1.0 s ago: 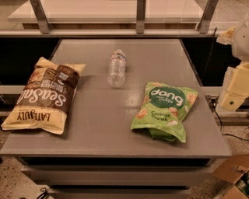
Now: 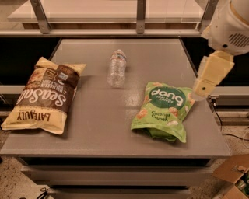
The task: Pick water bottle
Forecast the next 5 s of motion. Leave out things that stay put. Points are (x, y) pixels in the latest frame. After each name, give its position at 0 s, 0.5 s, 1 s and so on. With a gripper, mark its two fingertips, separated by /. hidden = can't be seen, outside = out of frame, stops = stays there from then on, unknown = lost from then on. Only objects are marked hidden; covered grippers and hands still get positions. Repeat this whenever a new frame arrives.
robot gripper: (197, 98)/(203, 35) (165, 88)/(183, 34) (155, 85)/(178, 34) (152, 83)/(177, 35) (140, 78)/(169, 36) (128, 71)/(163, 40) (116, 65)/(159, 45) (107, 65)/(151, 49) (98, 66)/(144, 54) (95, 70)/(135, 61) (103, 75)/(124, 69)

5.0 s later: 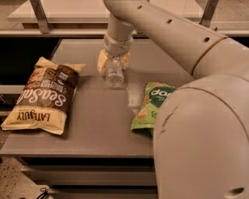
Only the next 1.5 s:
clear plastic water bottle: (115, 69) (114, 67) (114, 62) (113, 55)
robot gripper: (103, 75)/(124, 69) (105, 72)/(122, 65) (104, 67)/(121, 59) (103, 60)/(120, 50)

